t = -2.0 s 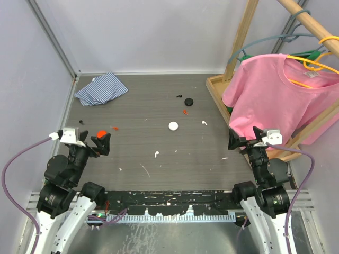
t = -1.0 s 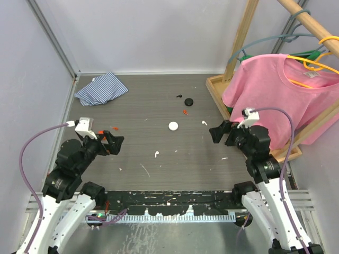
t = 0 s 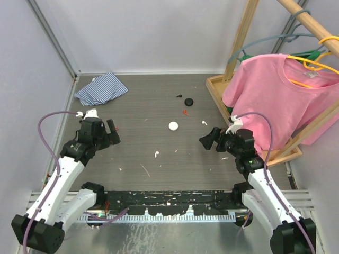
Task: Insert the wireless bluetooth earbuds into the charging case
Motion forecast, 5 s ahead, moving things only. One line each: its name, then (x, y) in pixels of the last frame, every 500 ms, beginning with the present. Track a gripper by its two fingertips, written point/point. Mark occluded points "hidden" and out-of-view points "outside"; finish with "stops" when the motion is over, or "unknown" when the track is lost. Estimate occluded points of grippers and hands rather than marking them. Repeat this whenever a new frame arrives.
orange charging case: hidden (102, 135) (102, 135) (102, 135) (102, 135) (102, 136) hidden hidden hidden (163, 132) (169, 137)
robot's left gripper: (99, 143)/(117, 137) (89, 144)/(106, 133) (93, 146)/(107, 133) (95, 142)/(105, 129) (97, 143)/(106, 132) (98, 142)/(104, 133) (102, 143)/(107, 135) (119, 137)/(126, 132) (139, 132)/(147, 132) (162, 131)/(169, 136) (168, 133)/(174, 141)
robot's right gripper: (200, 139)/(214, 139) (196, 141)/(211, 139) (197, 141)/(212, 140) (197, 141)/(213, 139) (197, 141)/(214, 139) (197, 142)/(213, 141) (193, 144)/(209, 141) (191, 139)/(207, 135) (186, 135)/(202, 132) (183, 126)/(199, 122) (173, 135)/(186, 130)

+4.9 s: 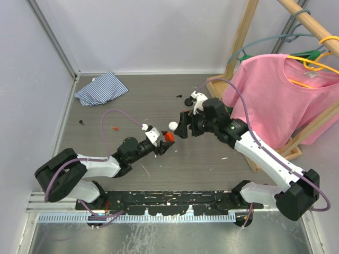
robot's left gripper: (168, 133)/(174, 140) (169, 134)/(174, 143) (168, 133)/(174, 142) (168, 133)/(174, 142) (163, 130)/(171, 144) (164, 136)/(168, 148) (166, 138)/(167, 146) (166, 139)/(166, 146) stops
robot's right gripper: (175, 133)/(189, 128) (169, 137)/(178, 133) (167, 139)/(175, 135) (168, 139)/(172, 136) (171, 139)/(175, 136) (172, 140)/(175, 137) (169, 144)/(171, 140) (167, 145)/(169, 140) stops

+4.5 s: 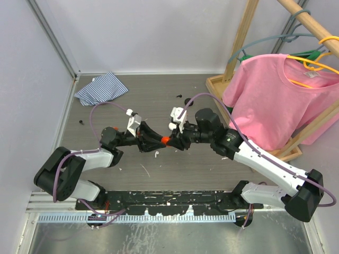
orange charging case: (166, 141) (166, 141) (166, 141) (166, 139) (166, 139) (166, 138) (166, 135) (165, 132) (159, 129) stops
robot's left gripper: (166, 140)/(166, 145) (167, 140)/(166, 145) (167, 141)/(167, 145) (167, 140)/(167, 144) (167, 139)/(167, 143) (167, 138)/(167, 142) (167, 140)/(167, 143) (163, 135)/(165, 137) (157, 130)/(159, 132) stops
robot's right gripper: (167, 143)/(168, 139) (166, 143)/(168, 138) (167, 143)/(169, 138) (167, 142)/(171, 133) (167, 141)/(172, 131) (169, 139)/(175, 128) (171, 133)/(180, 123) (177, 118)/(188, 111) (179, 110)/(188, 107) (182, 109)/(188, 108) (184, 111)/(187, 110)

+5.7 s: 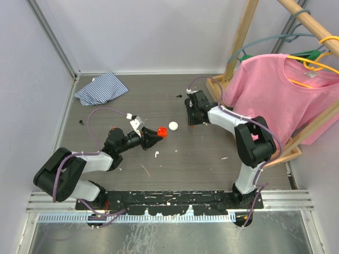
orange earbud: (192, 125) (190, 147) (189, 151) hidden (189, 150) (189, 150) (189, 150) (186, 145) hidden (160, 131) (159, 132)
robot's right gripper: (189, 124)/(192, 123) (187, 145)/(190, 145) (184, 149)/(191, 148) (185, 153)/(192, 152) (185, 148)/(190, 146) (187, 150)/(191, 148) (187, 149)/(190, 148) (184, 144)/(187, 142) (178, 132)/(181, 131) (164, 130)/(167, 128) (158, 129)/(160, 126)

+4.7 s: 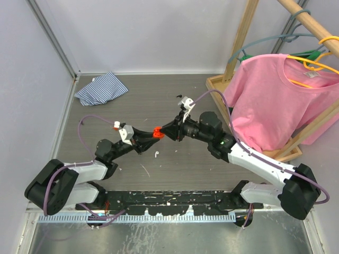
robot's right gripper: (160, 130)/(162, 127) (156, 130)/(158, 128) (155, 131)/(157, 129) (156, 132)/(158, 129) (156, 134)/(159, 130) (157, 135)/(161, 130) (159, 135)/(163, 131) (160, 136)/(163, 132) (158, 136)/(160, 133) (155, 137)/(158, 134) (158, 133)/(166, 123)

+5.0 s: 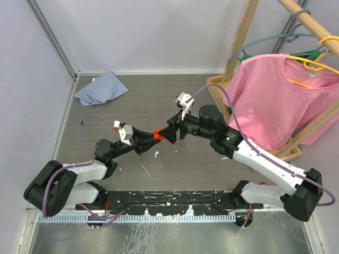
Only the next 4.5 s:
orange charging case: (159, 134) (158, 124) (158, 123) (161, 125) (164, 127) (166, 128) (167, 129) stops
orange earbud: (159, 136) (158, 126) (158, 125) (161, 126) (164, 128) (166, 129) (167, 130) stops
robot's left gripper: (158, 135)/(159, 139) (157, 126)/(159, 129) (157, 125)/(158, 128) (159, 126)/(159, 130) (164, 129)/(165, 133) (166, 129)/(166, 133) (166, 130)/(166, 133) (162, 131)/(163, 138) stops
robot's right gripper: (159, 132)/(167, 122) (165, 129)/(178, 116) (169, 138)/(175, 124) (169, 138)/(172, 123) (168, 135)/(170, 123) (168, 134)/(168, 126) (168, 134)/(168, 129) (169, 136)/(169, 131) stops

